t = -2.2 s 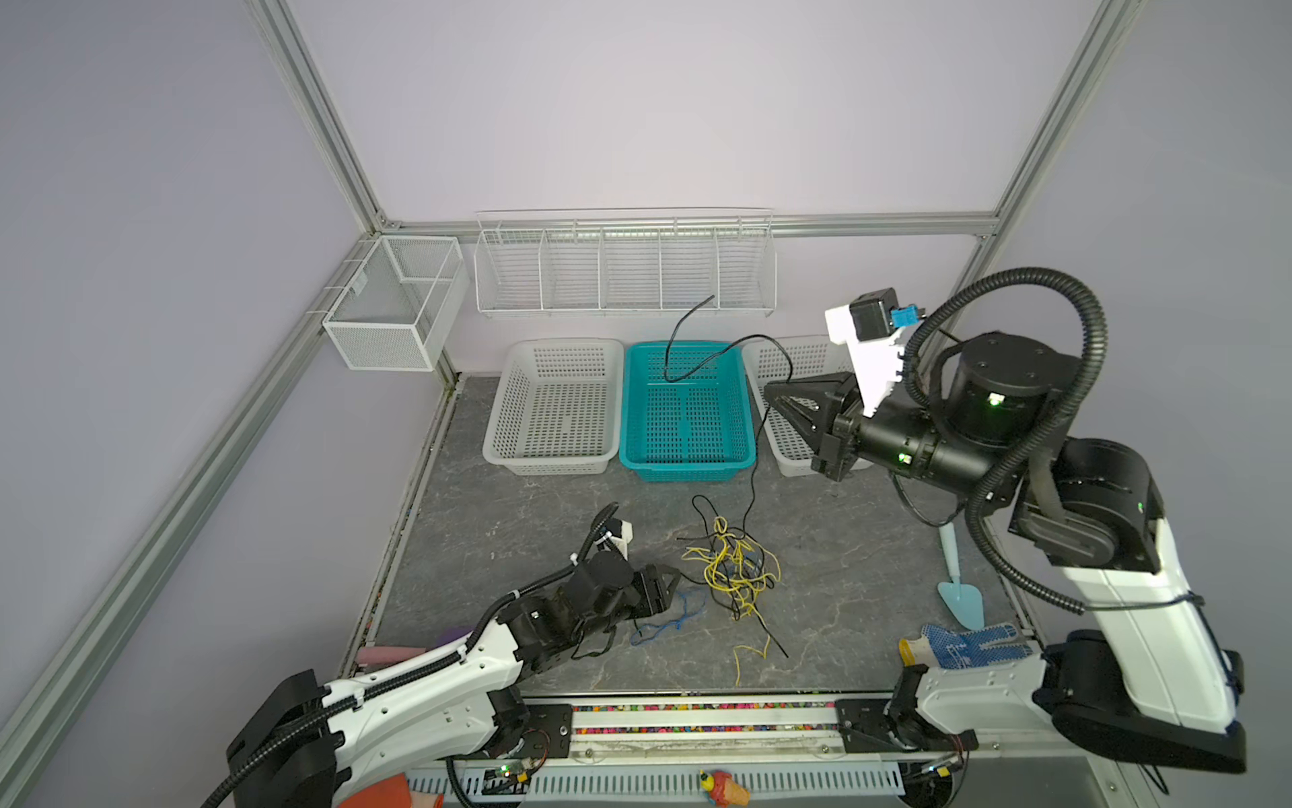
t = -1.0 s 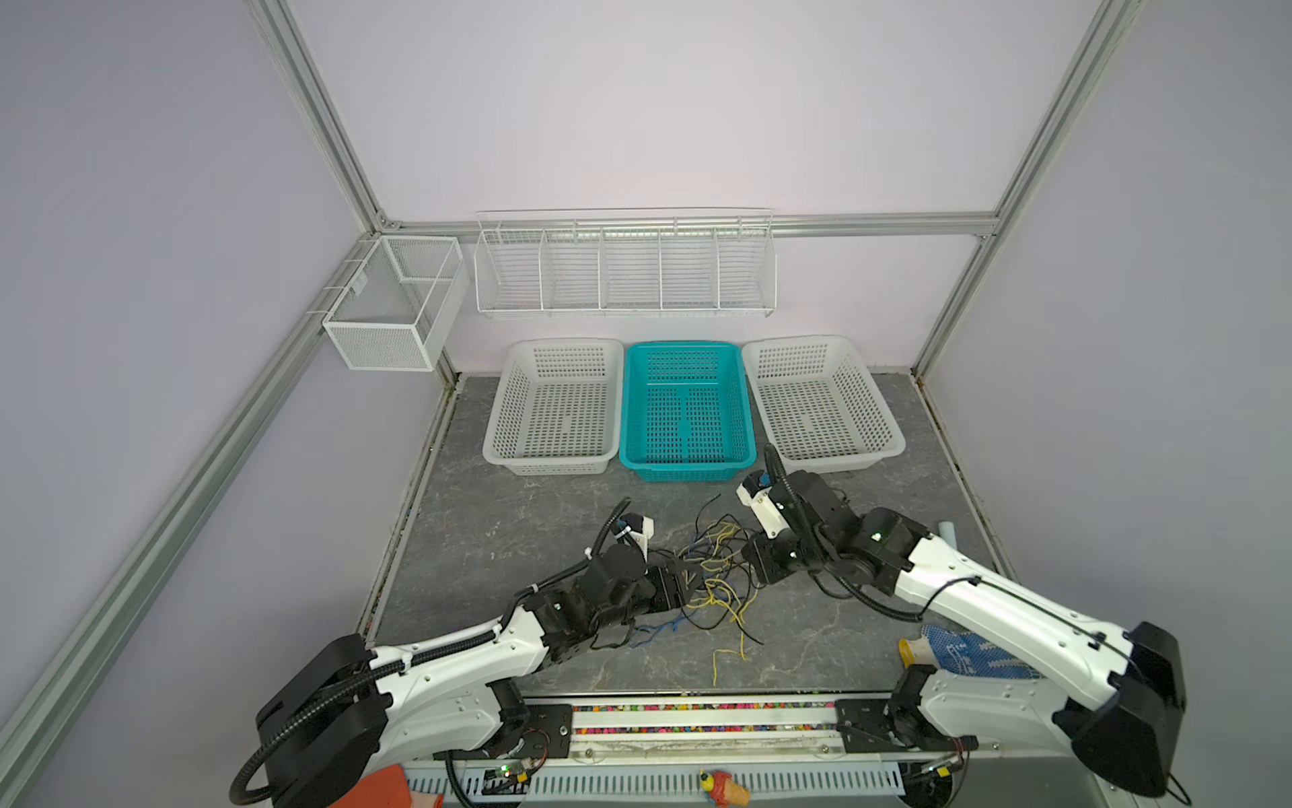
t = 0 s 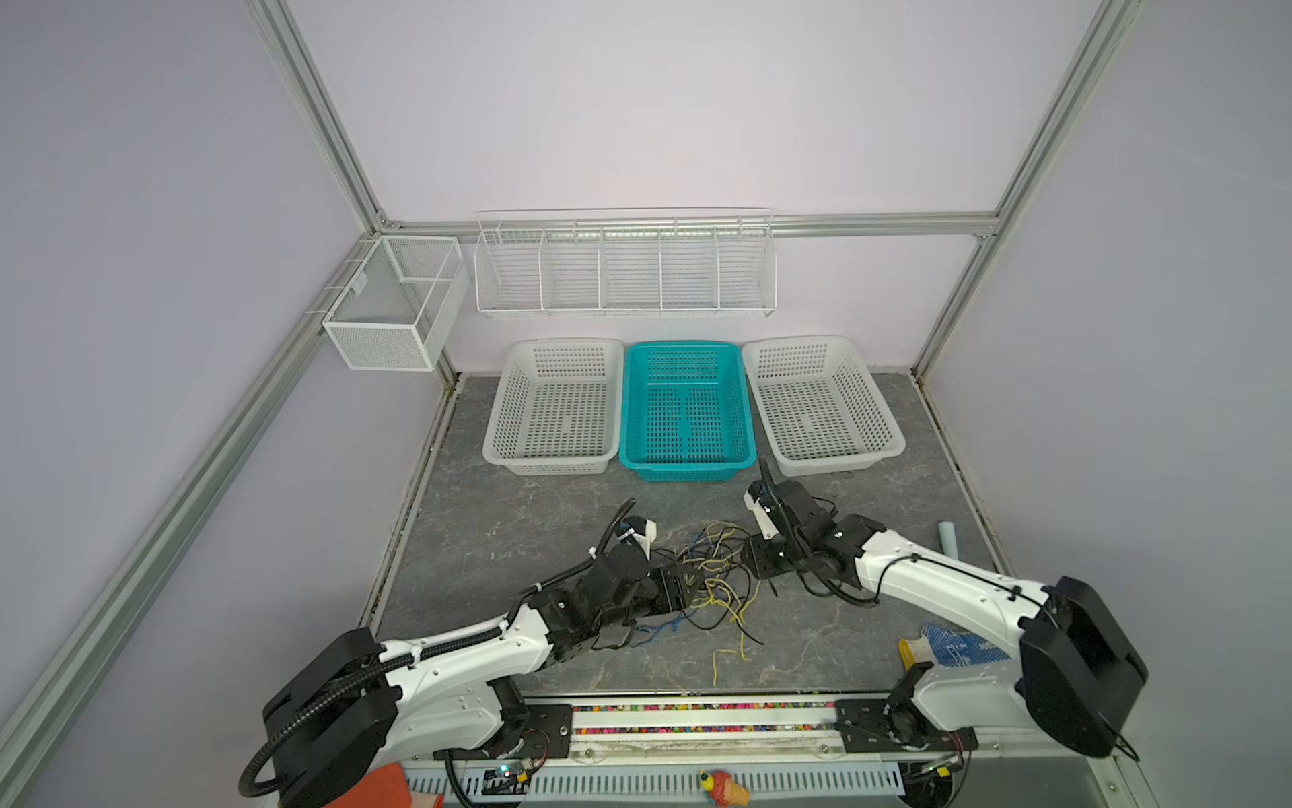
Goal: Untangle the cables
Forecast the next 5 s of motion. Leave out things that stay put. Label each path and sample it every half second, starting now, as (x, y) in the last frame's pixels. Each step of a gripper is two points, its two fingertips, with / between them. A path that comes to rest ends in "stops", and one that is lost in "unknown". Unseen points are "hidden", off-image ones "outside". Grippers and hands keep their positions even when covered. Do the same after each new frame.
black cable: (733, 560) (749, 533) (770, 504) (801, 473) (837, 442) (848, 443) (794, 519) (754, 534) (727, 544) stops
blue cable: (658, 624) (658, 624) (659, 625) (662, 631) (662, 632) (665, 627) (678, 610) (679, 606) (675, 603) (672, 593) (652, 559)
left gripper: (697, 580)/(694, 596) (701, 581)/(699, 597) (706, 582)/(704, 598) (709, 582)/(707, 598) (710, 583)/(708, 598) (708, 580)/(706, 594) (699, 566)/(697, 579) (695, 565)/(693, 576) (687, 566)/(686, 574) (675, 556)/(675, 562) (649, 518)/(649, 524)
right gripper: (743, 549)/(745, 558) (758, 507)/(759, 514) (780, 467)/(780, 473) (824, 432)/(824, 438) (877, 394)/(876, 401) (896, 396)/(894, 403) (823, 498)/(823, 504) (766, 517)/(768, 525) (722, 530)/(726, 542) (717, 540)/(723, 555) (731, 549)/(737, 566)

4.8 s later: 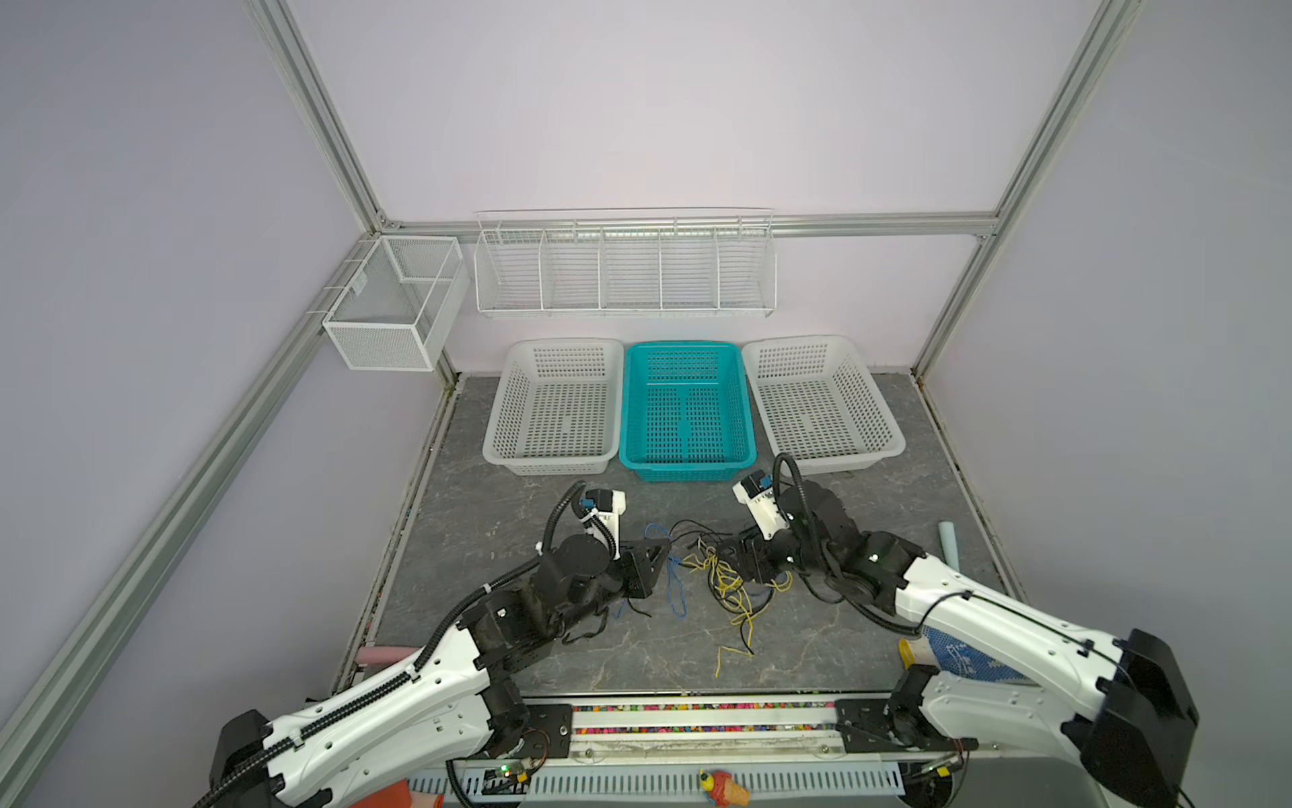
black cable: (727, 553) (725, 553) (725, 553) (725, 553) (725, 553) (725, 553) (725, 553) (723, 550) (712, 525) (695, 471) (707, 440)
blue cable: (672, 582) (630, 532) (595, 444) (567, 436) (567, 427) stops
left gripper: (668, 545)/(668, 551) (627, 486)/(627, 492) (589, 418)/(589, 424) (579, 391)/(578, 400) (581, 384)/(579, 400) (576, 422)/(575, 440) (570, 482)/(570, 501) (568, 501)/(568, 520) (577, 504)/(576, 523) (605, 512)/(599, 531) (634, 525)/(629, 541)
right gripper: (727, 545)/(733, 562) (735, 554)/(741, 570) (735, 562)/(741, 576) (735, 562)/(739, 574) (737, 562)/(742, 574) (734, 563)/(741, 576) (719, 555)/(728, 571) (711, 545)/(720, 560) (717, 521)/(720, 529) (727, 449)/(729, 455) (742, 412)/(742, 419)

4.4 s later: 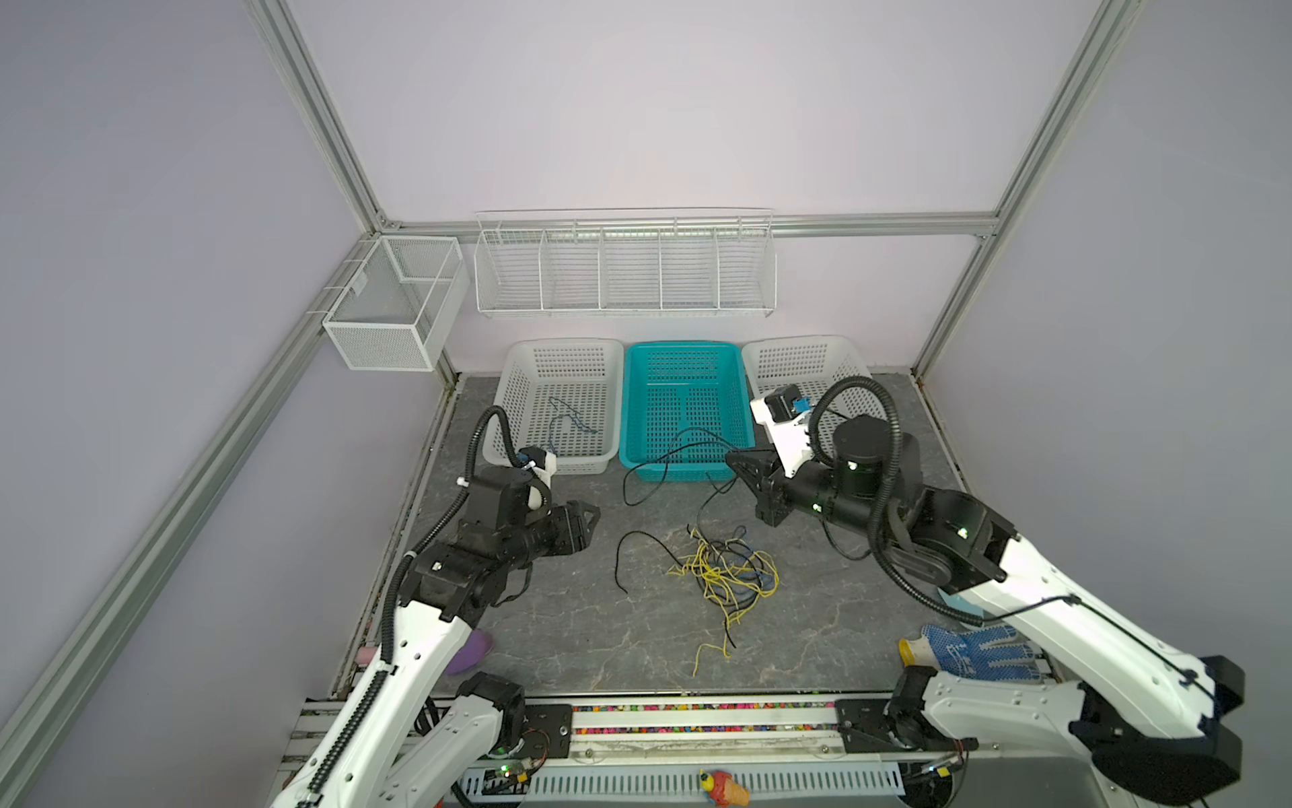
black cable: (692, 477) (705, 446) (717, 416) (723, 396) (721, 398) (721, 400) (725, 402) (747, 428) (758, 522) (763, 560) (763, 560)
black cable: (698, 568) (712, 578) (726, 588) (748, 594) (760, 597) (777, 600) (791, 596) (759, 572) (707, 566) (682, 565) (668, 566)
yellow cable: (727, 578) (736, 587) (745, 596) (752, 600) (767, 600) (787, 606) (803, 598) (769, 576) (713, 571) (686, 571) (673, 572)
blue cable: (743, 566) (754, 576) (765, 586) (772, 592) (782, 594) (799, 600) (814, 592) (781, 572) (726, 566) (700, 562) (687, 560)
left gripper: (600, 509)/(594, 529) (628, 522)/(623, 539) (657, 535)/(653, 549) (702, 564)/(699, 573) (731, 576)/(729, 591) (753, 584)/(751, 600) (759, 584)/(757, 596) (727, 580)/(725, 588) (676, 577)/(674, 589) (651, 579)/(649, 592) (644, 582)/(641, 592)
right gripper: (725, 457)/(727, 463) (739, 419)/(739, 426) (753, 382)/(752, 390) (763, 358)/(763, 366) (756, 361)/(756, 369) (753, 362)/(753, 370) (757, 366)/(757, 374) (801, 402)/(801, 410) (806, 471)/(813, 492) (759, 544)/(772, 566) (704, 592)/(717, 609)

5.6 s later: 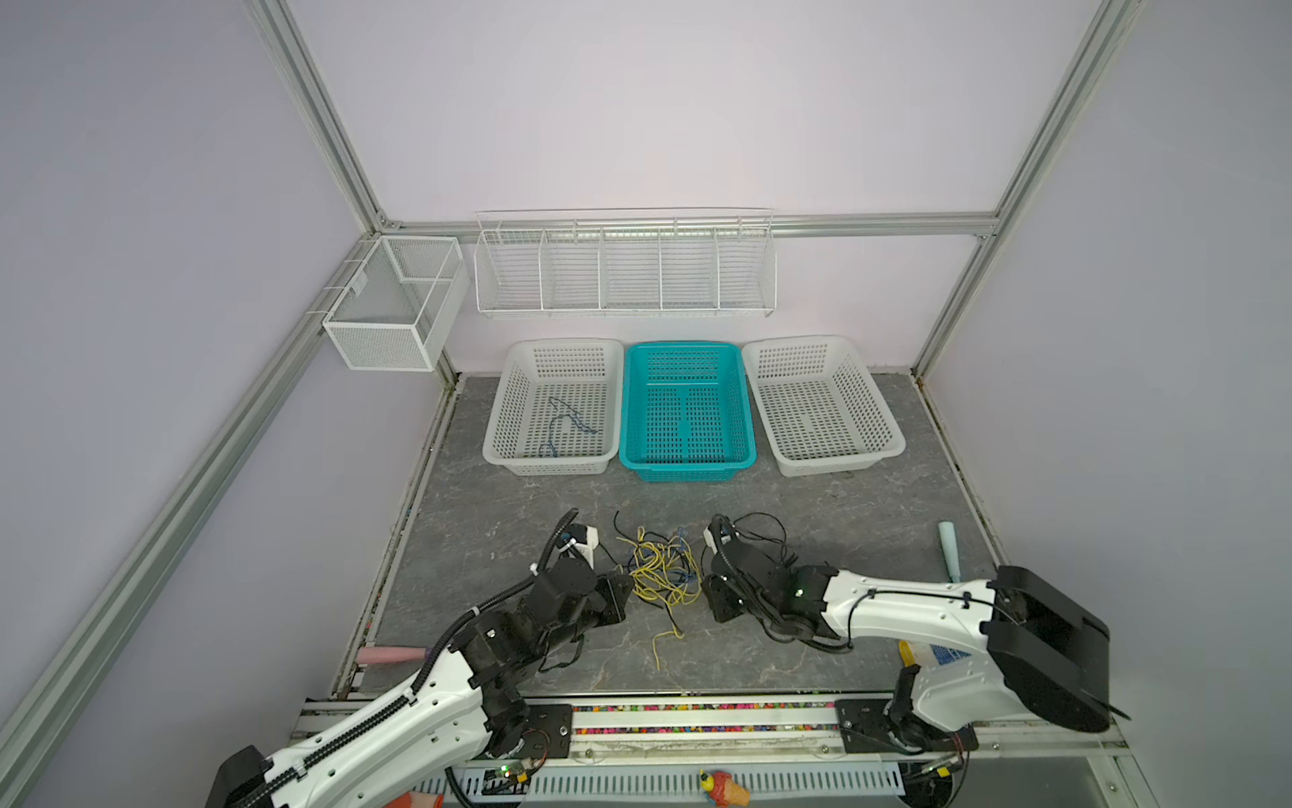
black cable: (763, 560) (765, 555) (809, 518) (848, 449) (880, 335) (857, 361) (833, 386) (819, 418) (812, 426) stops
black cable: (654, 566) (636, 553) (641, 548) (655, 548) (684, 553) (695, 556) (706, 559) (712, 561) (713, 562) (709, 556) (697, 554)
yellow cable: (662, 572) (642, 560) (648, 554) (663, 555) (690, 566) (703, 565) (716, 564) (722, 565) (724, 566) (722, 560) (709, 557)
blue cable: (676, 558) (658, 549) (659, 546) (670, 546) (697, 551) (707, 551) (718, 551) (724, 552) (725, 553) (725, 550) (717, 544)
left gripper: (634, 582)/(632, 592) (614, 570)/(612, 580) (621, 567)/(619, 578) (636, 566)/(634, 578) (660, 566)/(658, 580) (669, 567)/(667, 582) (679, 569)/(677, 585) (684, 570)/(682, 586) (688, 570)/(686, 586) (683, 564)/(680, 584) (673, 562)/(667, 584)
right gripper: (705, 588)/(711, 600) (715, 584)/(717, 592) (779, 490)/(781, 497) (836, 375)/(837, 381) (882, 226)/(880, 234) (854, 270)/(854, 277) (827, 314)/(828, 320) (817, 345)/(824, 356) (803, 359)/(813, 377) (758, 456)/(771, 476) (733, 529)/(746, 547)

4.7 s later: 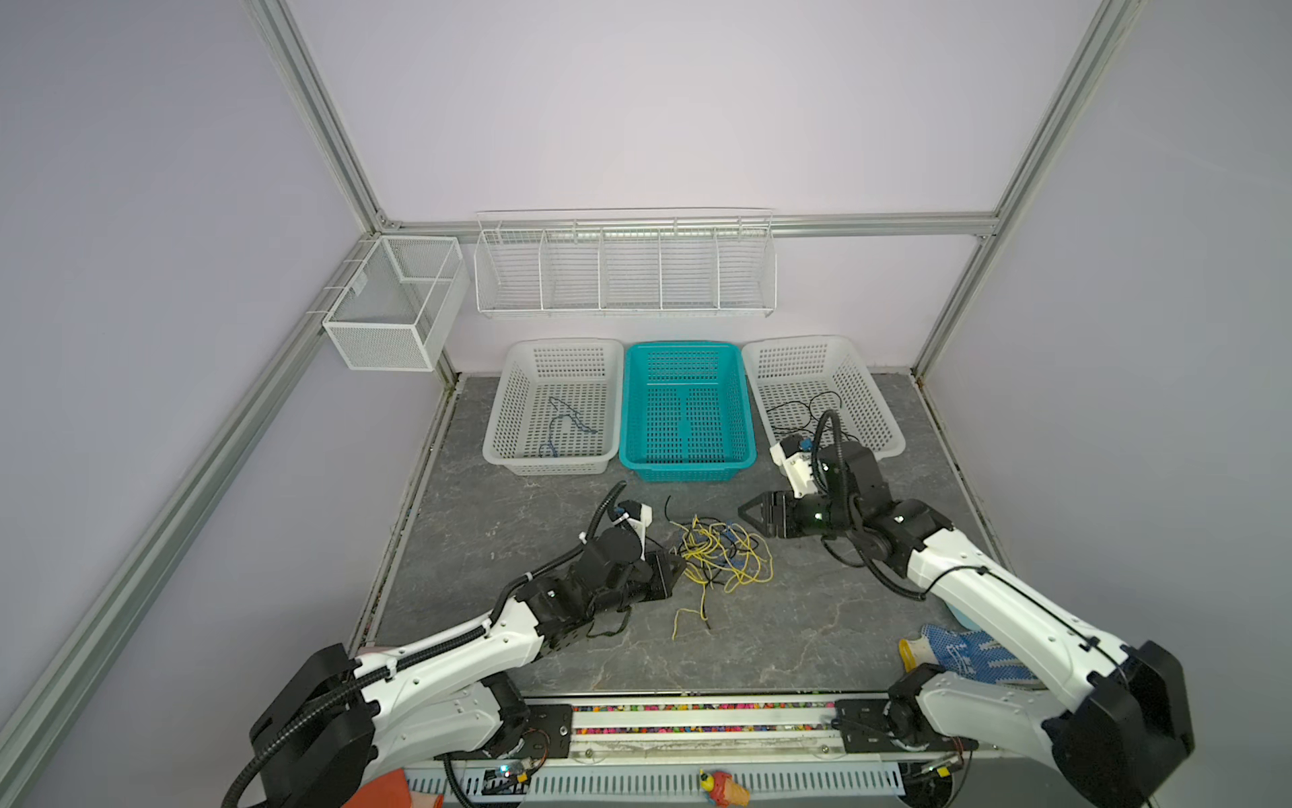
black cable: (707, 553) (691, 555) (680, 556) (673, 557) (675, 559) (686, 569) (703, 582) (683, 593) (666, 601) (668, 605) (677, 602)
yellow cable: (721, 558) (703, 556) (692, 556) (686, 558) (682, 556) (682, 554) (672, 566) (670, 576) (677, 582) (677, 590) (676, 593)
blue cable: (725, 547) (714, 542) (704, 539) (696, 540) (691, 543) (689, 547) (705, 556) (695, 554) (689, 556) stops
left gripper: (680, 562)/(676, 584) (669, 562)/(662, 584) (659, 563)/(653, 580) (653, 566)/(650, 574) (636, 567)/(633, 573) (594, 569)/(592, 576) (530, 565)/(530, 574) (539, 552)/(538, 567) (594, 536)/(590, 555) (601, 542)/(597, 554) (592, 556)/(590, 563)
right gripper: (739, 507)/(753, 527) (731, 540)/(742, 558) (730, 553)/(739, 569) (727, 556)/(734, 569) (738, 559)/(742, 567) (786, 542)/(786, 551) (805, 550)/(803, 558) (787, 546)/(791, 565) (735, 542)/(749, 568) (689, 555)/(702, 575) (681, 560)/(689, 570)

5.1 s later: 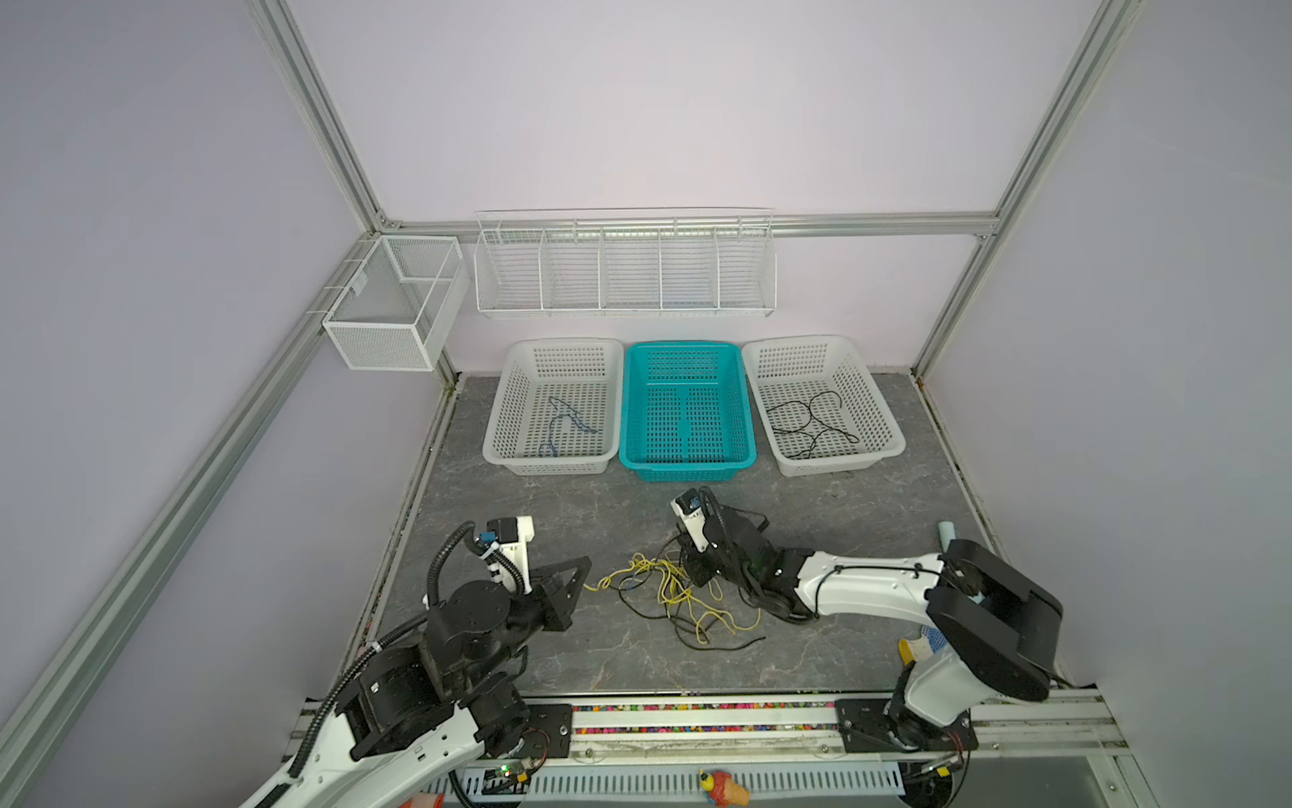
black cable: (680, 600) (700, 533) (737, 511) (795, 490) (827, 513) (781, 533) (756, 558) (755, 576) stops
yellow cable: (676, 594) (705, 570) (712, 574) (701, 587) (733, 611) (742, 604) stops
blue cable: (692, 566) (721, 535) (748, 524) (764, 565) (769, 614) (749, 576) (736, 557) stops
left gripper: (589, 560)/(587, 566) (591, 583)/(589, 594) (595, 596)/(593, 610) (592, 609)/(590, 622) (596, 607)/(594, 621) (610, 571)/(605, 597) (619, 555)/(612, 587) (620, 561)/(612, 590) (618, 562)/(612, 590) (618, 566)/(612, 594) (629, 547)/(624, 577)
right gripper: (682, 560)/(688, 568) (708, 485)/(709, 494) (745, 454)/(745, 463) (848, 421)/(847, 429) (858, 437)/(857, 445) (800, 472)/(800, 480) (767, 496)/(774, 512) (764, 521)/(778, 547) (751, 568)/(765, 588) (745, 600)/(755, 612) (749, 553)/(755, 563)

